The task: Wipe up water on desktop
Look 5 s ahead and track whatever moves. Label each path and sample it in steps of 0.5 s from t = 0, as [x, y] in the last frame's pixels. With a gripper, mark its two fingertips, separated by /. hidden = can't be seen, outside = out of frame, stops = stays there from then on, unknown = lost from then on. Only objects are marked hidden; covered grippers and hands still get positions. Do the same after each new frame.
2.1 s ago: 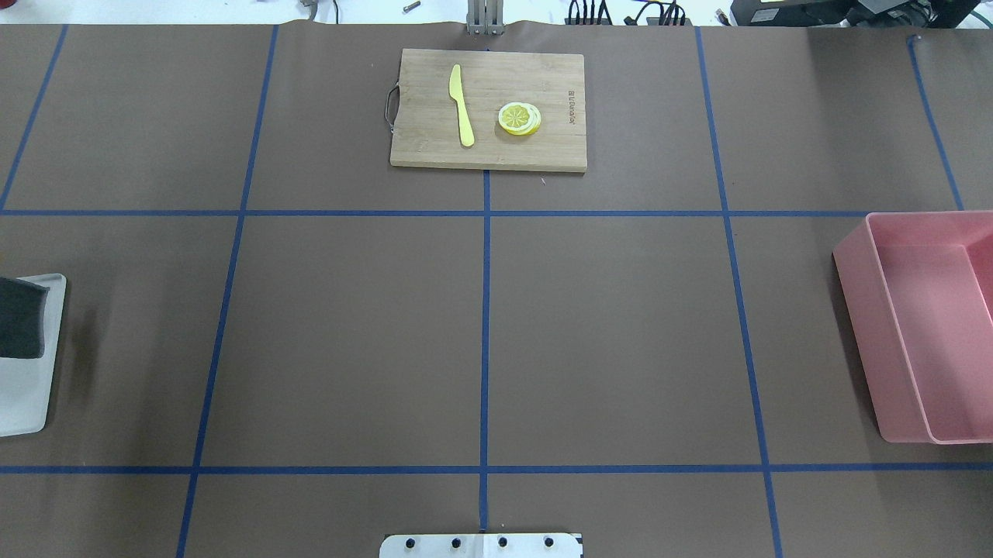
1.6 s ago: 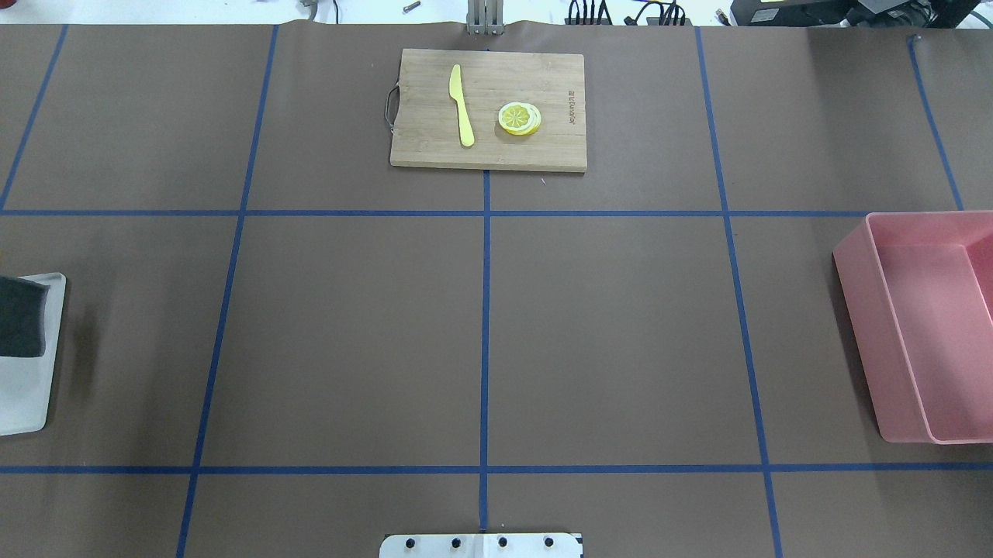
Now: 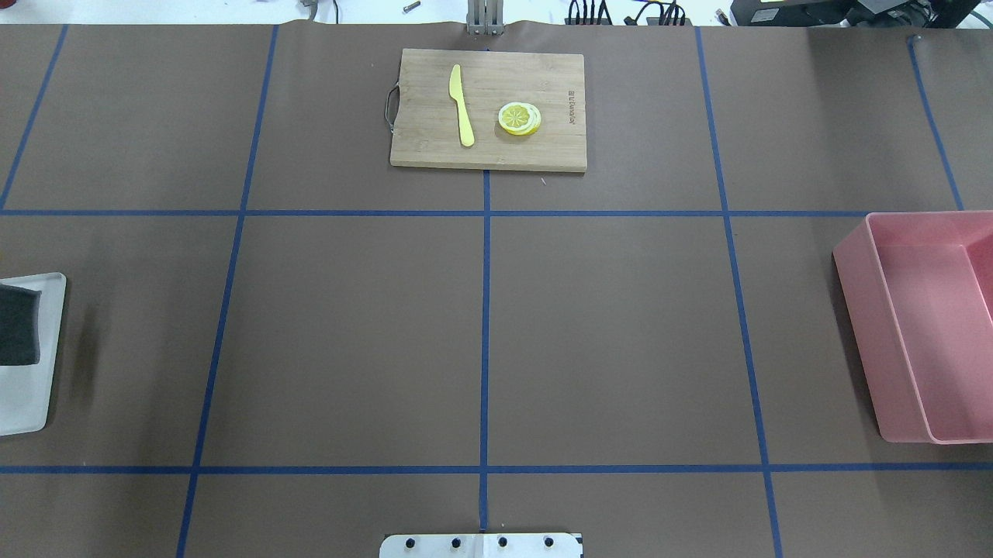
dark gray cloth: [11, 324] [8, 327] [28, 259] [212, 210] [361, 216] [422, 223] [459, 229] [490, 238] [501, 257] [513, 275] [509, 278]
robot's left gripper: outside outside outside [191, 183]/[192, 182] [353, 182]/[355, 180] [430, 184]/[432, 183] [466, 200]/[467, 199] [485, 204]/[486, 203] [503, 233]/[505, 231] [514, 246]/[516, 245] [518, 248]/[519, 247]
robot's right gripper: outside outside [943, 205]/outside [774, 194]/[832, 167] [629, 231]/[686, 196] [554, 256]/[613, 221] [527, 267]/[586, 229] [501, 293]/[559, 251] [498, 297]/[553, 258] [499, 295]/[544, 263] [503, 293]/[533, 274]

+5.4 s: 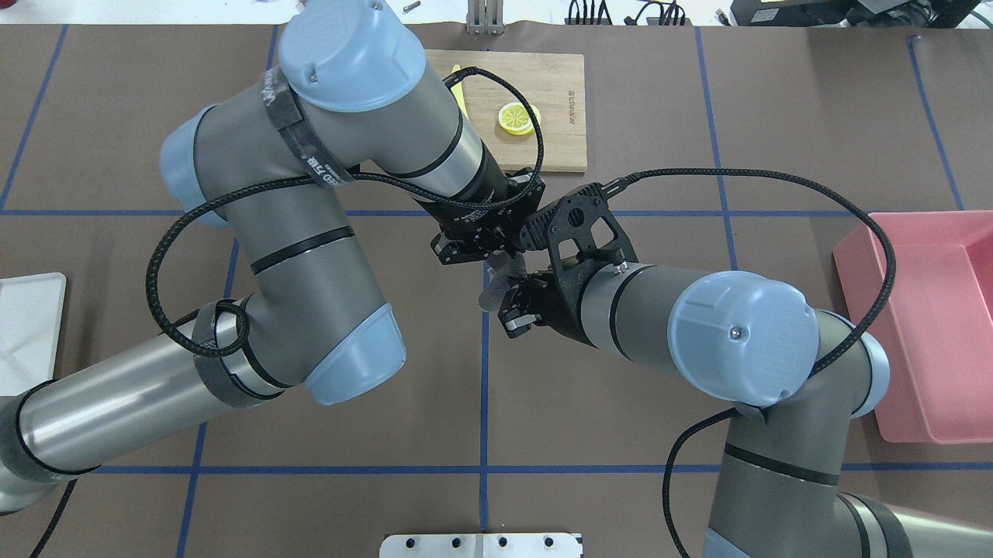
dark gray cloth: [506, 279] [500, 281] [484, 324] [525, 337] [597, 339] [654, 353] [620, 371] [527, 377] [634, 362] [681, 357] [571, 378]
robot's left gripper: [518, 249]/[519, 247] [504, 248]/[521, 235] [336, 186]/[395, 136] [210, 146]/[269, 99] [73, 105]/[137, 69] outside/[4, 82] outside outside outside outside outside
robot's right gripper: [515, 284]/[519, 282] [515, 285]/[518, 283] [493, 319]/[496, 318] [523, 361]/[526, 360] [682, 337]/[685, 337] [765, 344]/[768, 343] [610, 363]/[614, 363] [489, 363]/[492, 363] [624, 350]/[627, 350] [675, 349]/[678, 349] [534, 363]/[537, 363]

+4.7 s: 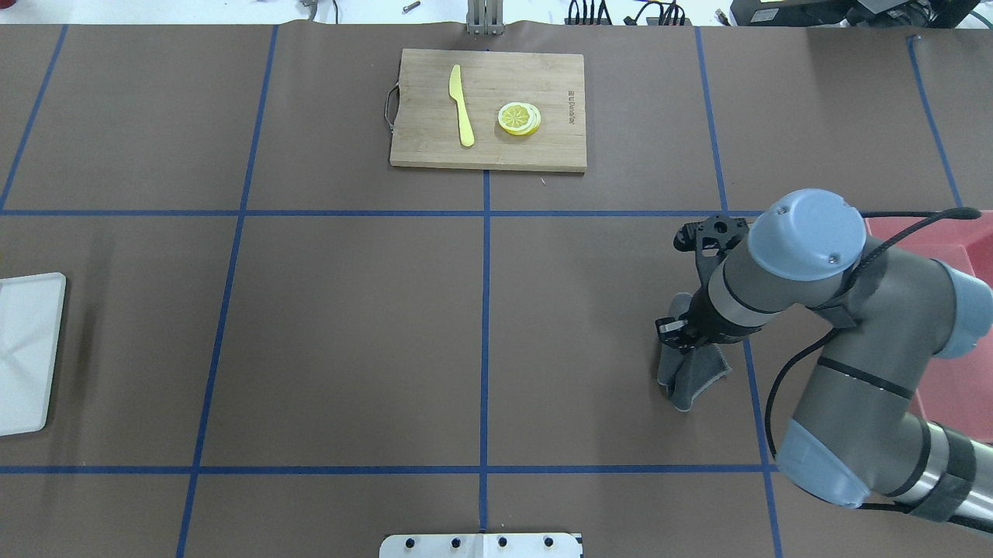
dark gray cloth: [690, 357] [548, 379] [589, 355] [709, 340] [646, 346] [549, 360] [584, 344] [697, 309] [813, 272] [947, 251] [916, 299]
robot's right gripper: [632, 355]/[635, 355] [507, 363]/[510, 363] [612, 343]/[615, 343] [750, 330]/[753, 330] [666, 320]/[669, 320] [512, 339]/[516, 340] [574, 338]/[577, 339] [712, 313]/[715, 313] [832, 260]/[836, 259] [986, 234]/[989, 232] outside

